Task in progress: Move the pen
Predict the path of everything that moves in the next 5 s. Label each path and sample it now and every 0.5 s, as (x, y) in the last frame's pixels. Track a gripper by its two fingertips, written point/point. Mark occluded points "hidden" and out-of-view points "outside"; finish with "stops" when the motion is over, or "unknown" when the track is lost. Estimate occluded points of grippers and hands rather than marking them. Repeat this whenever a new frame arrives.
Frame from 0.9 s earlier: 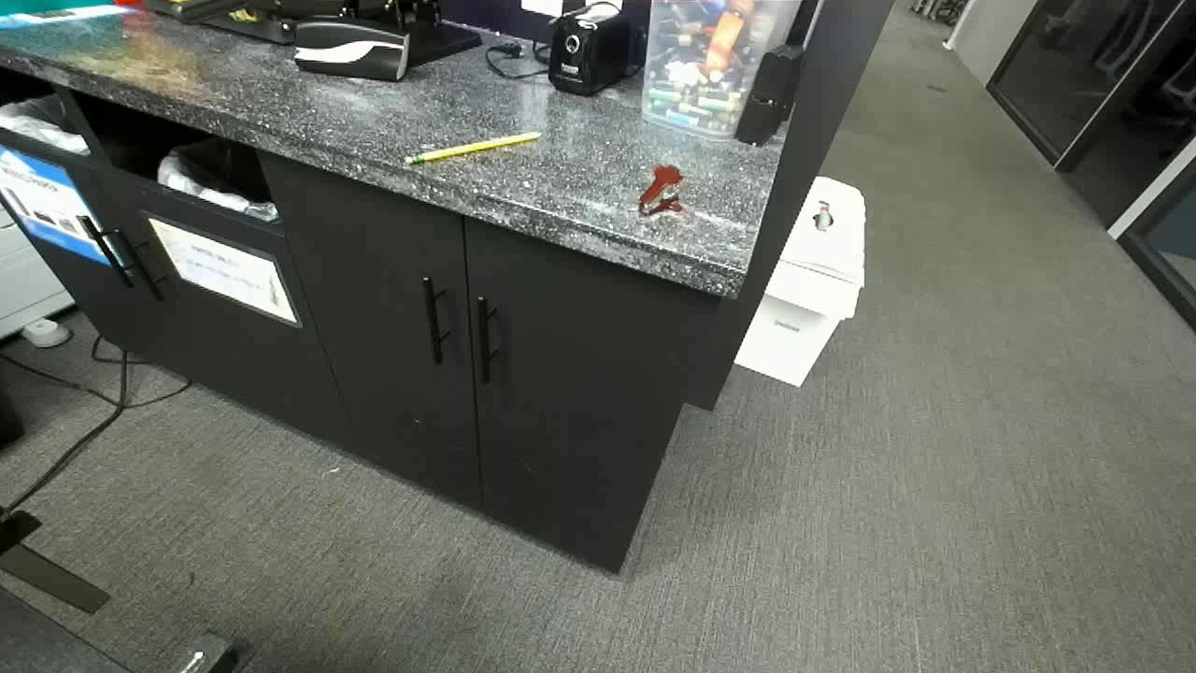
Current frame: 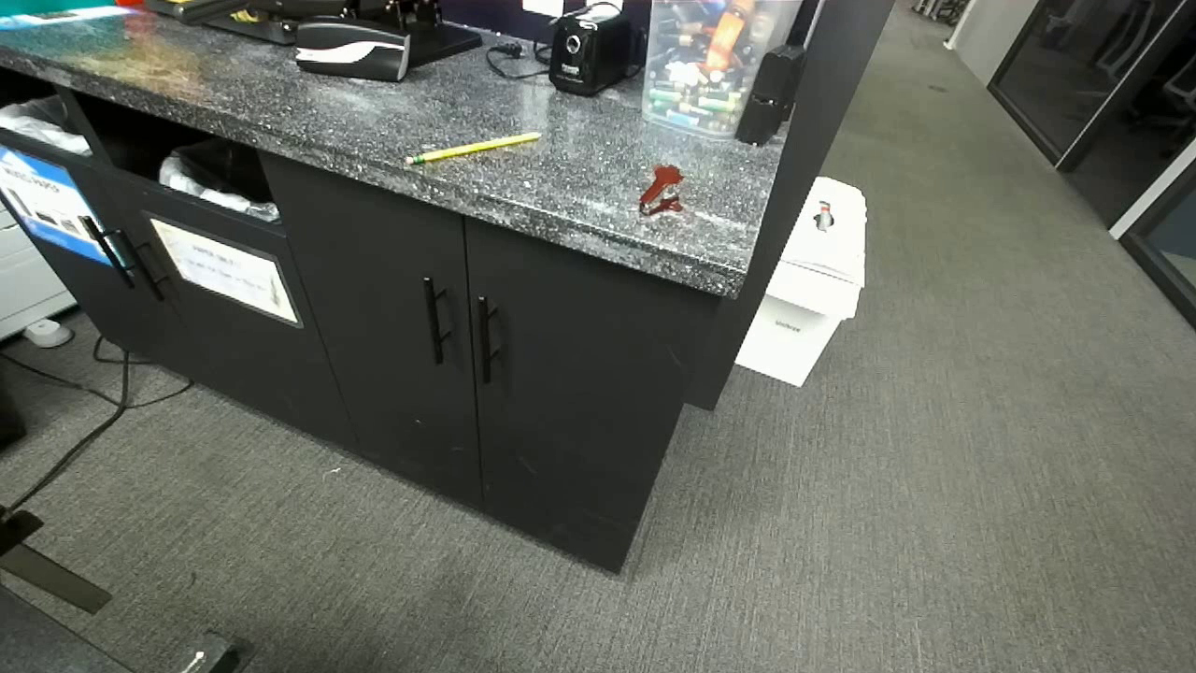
yellow pencil: (473, 148) (473, 148) (473, 148) (473, 148) (473, 148) (473, 148) (473, 148) (476, 149) (482, 154) (453, 126) (386, 98)
gripper: outside outside outside outside (483, 29)/(407, 7) (486, 124)/(423, 100) (477, 168)/(420, 141) (469, 182)/(426, 160) (460, 175)/(449, 169) (436, 156)/(431, 153) (360, 106)/(354, 104)

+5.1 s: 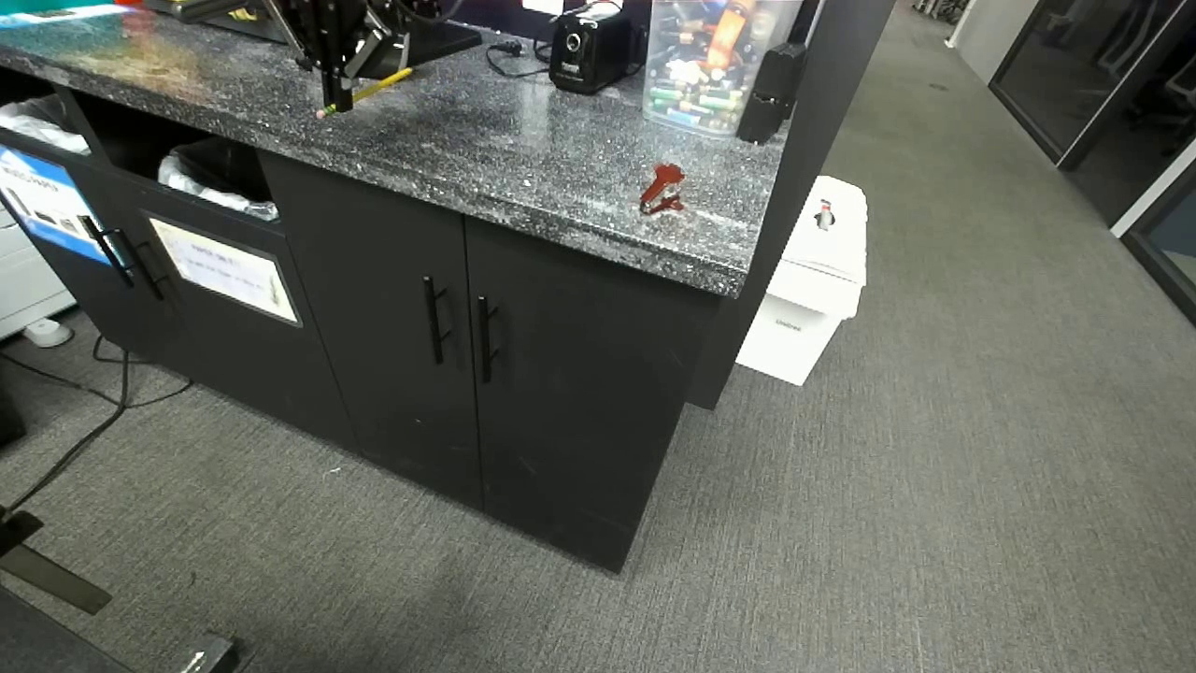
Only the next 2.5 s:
yellow pencil: (366, 92) (358, 107) (349, 123) (358, 127) stops
gripper: (345, 110)/(339, 108) (325, 133)/(319, 131) (329, 139)/(323, 137) (344, 142)/(330, 138) (379, 145)/(325, 127) (388, 139)/(316, 109)

